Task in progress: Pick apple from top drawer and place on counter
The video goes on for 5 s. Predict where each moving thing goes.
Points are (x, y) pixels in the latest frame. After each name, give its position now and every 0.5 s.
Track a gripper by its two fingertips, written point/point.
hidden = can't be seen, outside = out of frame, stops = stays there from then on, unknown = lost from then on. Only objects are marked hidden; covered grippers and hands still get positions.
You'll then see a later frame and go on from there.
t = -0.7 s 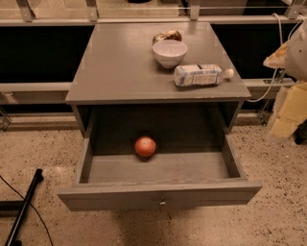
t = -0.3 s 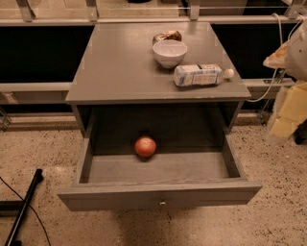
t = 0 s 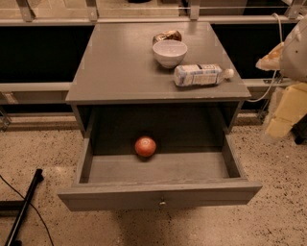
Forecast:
red apple: (145, 147) (145, 147) (145, 147) (145, 147) (145, 147) (145, 147) (145, 147) (145, 147) (145, 147) (148, 144) (151, 138)
robot gripper: (265, 140)/(256, 65) (224, 163)/(222, 99) (196, 169)/(199, 110) (174, 167)/(183, 110) (159, 165)/(170, 113) (146, 163)/(161, 116) (133, 161)/(151, 119) (131, 161)/(150, 126) (134, 157)/(149, 134) (138, 151)/(150, 132) (141, 148)/(154, 125)

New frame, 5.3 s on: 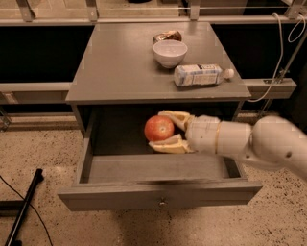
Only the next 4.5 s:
red apple: (159, 129) (165, 103) (171, 77) (131, 62) (92, 47) (82, 67) (85, 75) (87, 77) stops
robot gripper: (150, 144)/(159, 113) (156, 119)/(164, 86) (164, 91)/(170, 61) (124, 76)/(132, 48) (85, 61)/(94, 35) (75, 77)/(85, 55) (77, 84)/(88, 64) (79, 86)/(90, 66) (78, 86)/(90, 67) (79, 90)/(94, 63)

